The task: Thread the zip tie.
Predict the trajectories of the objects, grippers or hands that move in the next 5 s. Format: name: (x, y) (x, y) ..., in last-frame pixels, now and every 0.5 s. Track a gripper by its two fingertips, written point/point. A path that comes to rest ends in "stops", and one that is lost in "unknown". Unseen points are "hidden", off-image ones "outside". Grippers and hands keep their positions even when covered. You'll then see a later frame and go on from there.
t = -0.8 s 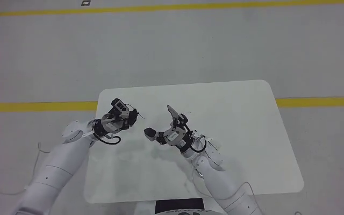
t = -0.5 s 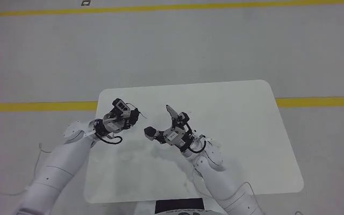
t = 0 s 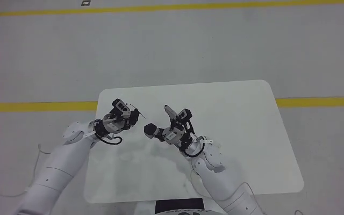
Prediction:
black zip tie: (135, 110) (135, 110) (135, 110) (135, 110) (136, 110) (137, 110) (137, 111) (139, 112) (141, 114) (142, 115) (143, 116)
robot's right gripper: (168, 106)/(145, 129) (167, 105)/(144, 127) (154, 110)/(143, 121) (149, 113)/(142, 121) (147, 113)/(142, 119) (145, 115)/(143, 117) (146, 116)/(145, 116) (148, 116)/(148, 117) (149, 119)/(149, 119) (150, 120)/(150, 121) (152, 122)/(152, 122)

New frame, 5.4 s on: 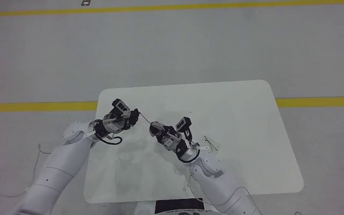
robot's right gripper: (151, 123)/(151, 123) (151, 124)/(151, 124) (150, 125)/(150, 125) (151, 124)/(151, 125) (153, 124)/(153, 124) (167, 111)/(153, 127) (169, 109)/(155, 126) (170, 108)/(163, 116) (167, 110)/(165, 115) (167, 109)/(168, 111) (167, 110)/(173, 108)

